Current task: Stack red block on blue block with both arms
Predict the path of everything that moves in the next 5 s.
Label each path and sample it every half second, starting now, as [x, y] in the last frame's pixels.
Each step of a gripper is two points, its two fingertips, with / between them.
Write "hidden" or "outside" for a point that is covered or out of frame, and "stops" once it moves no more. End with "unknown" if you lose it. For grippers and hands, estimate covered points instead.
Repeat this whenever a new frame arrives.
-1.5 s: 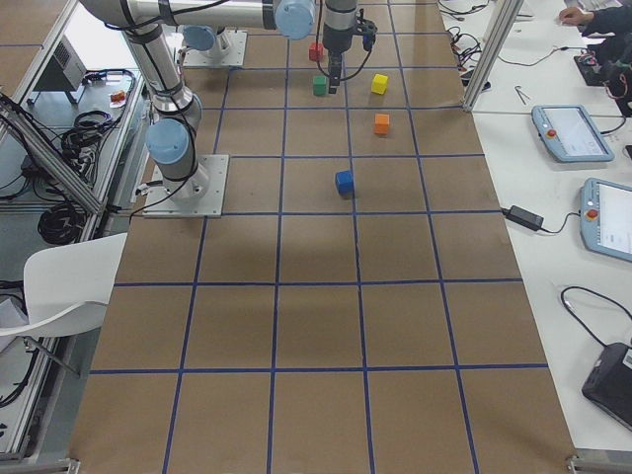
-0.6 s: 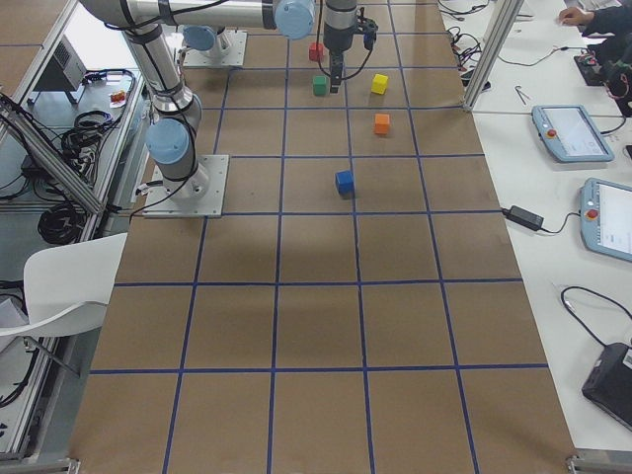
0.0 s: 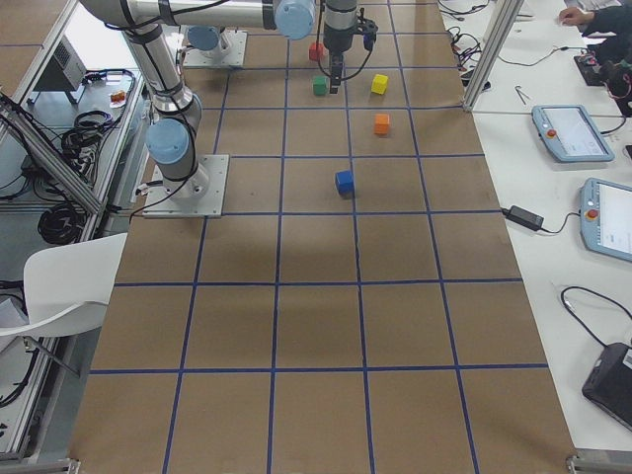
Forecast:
red block: [316, 51] [316, 51] [316, 51] [319, 51] [326, 56] [335, 69] [345, 82] [351, 92] [351, 96] [352, 100] [353, 103]
robot's left gripper: outside/[323, 9] [323, 21]/[319, 33] [317, 37]/[313, 48] [319, 44]/[316, 53] [329, 42]/[327, 49] [353, 40]/[353, 47] [355, 68]/[355, 76] [354, 89]/[353, 98] [358, 90]/[356, 101] [361, 44]/[358, 58] outside/[339, 0]

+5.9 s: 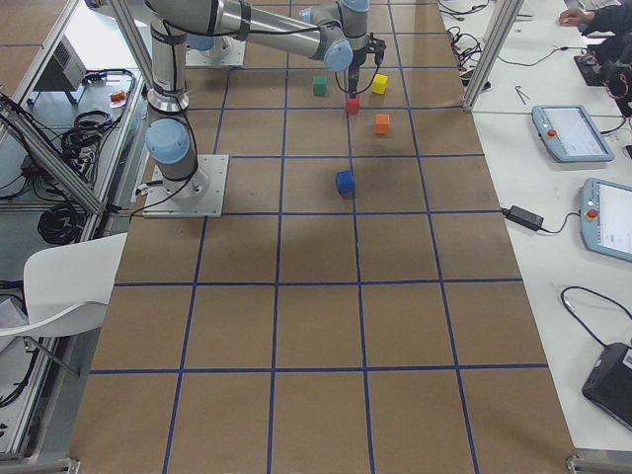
red block: [353, 103] [353, 103] [353, 103] [353, 103] [354, 98] [353, 106] [352, 115] [350, 127] [347, 143] [346, 158] [347, 168]
robot's right gripper: [353, 80]/[352, 97] [353, 83]/[351, 100] [352, 86]/[351, 103] [351, 93]/[350, 109] [352, 97]/[352, 107] [359, 91]/[358, 101] [358, 99]/[357, 109] [347, 122]/[348, 134] [343, 145]/[347, 157] [347, 155]/[352, 167] [348, 162]/[353, 174]

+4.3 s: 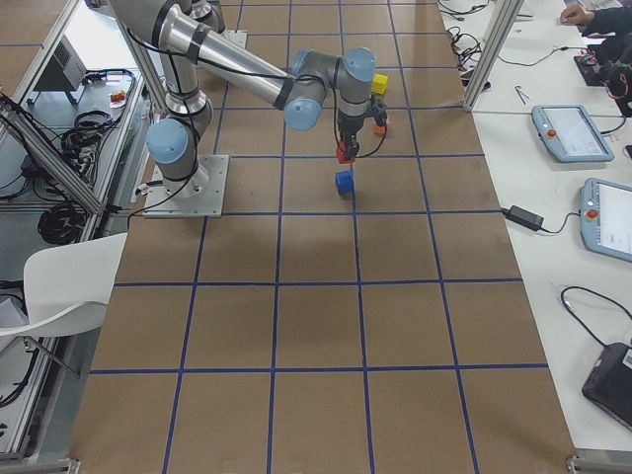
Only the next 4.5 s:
red block: [346, 153] [347, 164] [347, 171] stops
robot's right gripper: [345, 151]/[350, 164] [348, 159]/[354, 171] [345, 165]/[350, 178] [345, 166]/[350, 178] [345, 166]/[350, 178] [344, 164]/[350, 180] [344, 155]/[352, 176] [348, 126]/[353, 149] [343, 94]/[346, 116] [339, 83]/[340, 103]

